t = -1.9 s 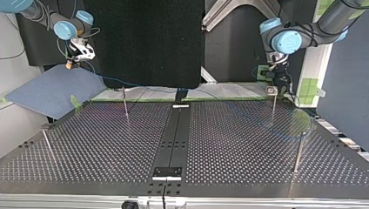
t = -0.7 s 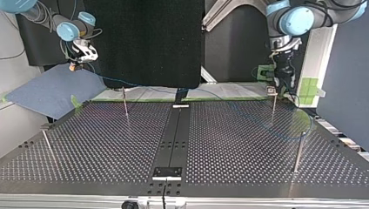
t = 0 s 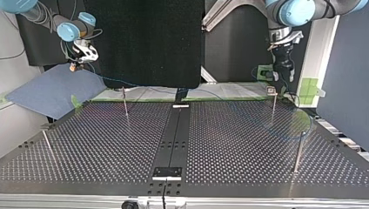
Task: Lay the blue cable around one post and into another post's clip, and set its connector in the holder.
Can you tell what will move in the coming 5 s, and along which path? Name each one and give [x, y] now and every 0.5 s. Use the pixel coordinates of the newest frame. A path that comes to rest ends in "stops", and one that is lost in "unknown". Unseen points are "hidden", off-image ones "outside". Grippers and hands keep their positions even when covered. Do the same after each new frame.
robot's left gripper: [284, 80] [300, 91] [325, 98] [335, 108] [320, 121] [334, 126] [328, 127] [319, 107] [321, 96] [317, 86] [316, 76]
robot's right gripper: [76, 68] [77, 68] [77, 69] [78, 69] [79, 71] [84, 74] [86, 75] stops

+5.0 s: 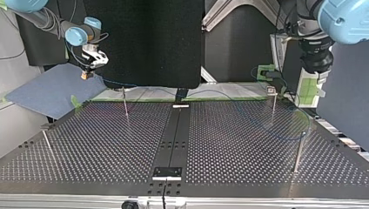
robot's left gripper: [316, 76] [315, 64] [324, 60] [328, 59] [328, 60] [328, 61] [330, 76] [304, 95] [303, 107] [299, 111] [300, 119]

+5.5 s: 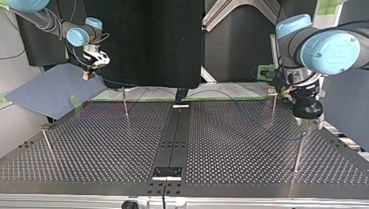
blue cable: [235, 103] [235, 103] [237, 103] [242, 104] [244, 111] [244, 120] [244, 123] [243, 120] [241, 118] [238, 119] [237, 119]
robot's left gripper: [310, 125] [314, 126] [320, 133] [346, 146] [351, 165] [364, 188] [362, 189] [340, 174] [328, 162] [321, 156] [313, 151]

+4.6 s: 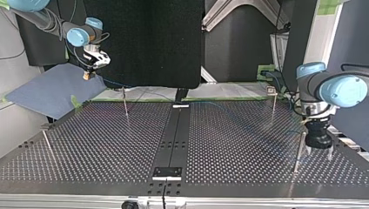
robot's left gripper: [320, 156] [311, 149] [305, 147] [308, 144] [308, 145] [308, 145] [307, 143] [301, 137] [302, 140] [296, 139] [295, 136]

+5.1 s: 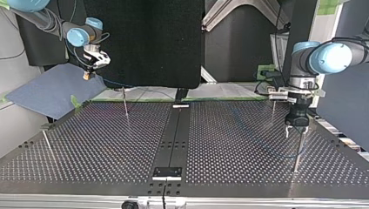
robot's left gripper: [295, 136] [296, 137] [296, 134] [296, 130] [297, 126] [299, 117] [329, 129] [363, 140] [363, 149] [352, 137] [348, 123]

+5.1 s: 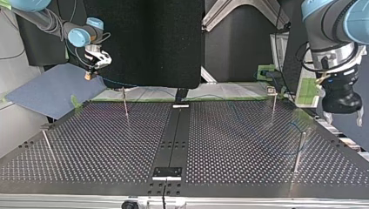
robot's left gripper: [344, 121] [321, 115] [312, 107] [313, 118] [313, 118] [320, 114] [320, 113] [309, 112] [269, 103] [250, 100] [225, 96]

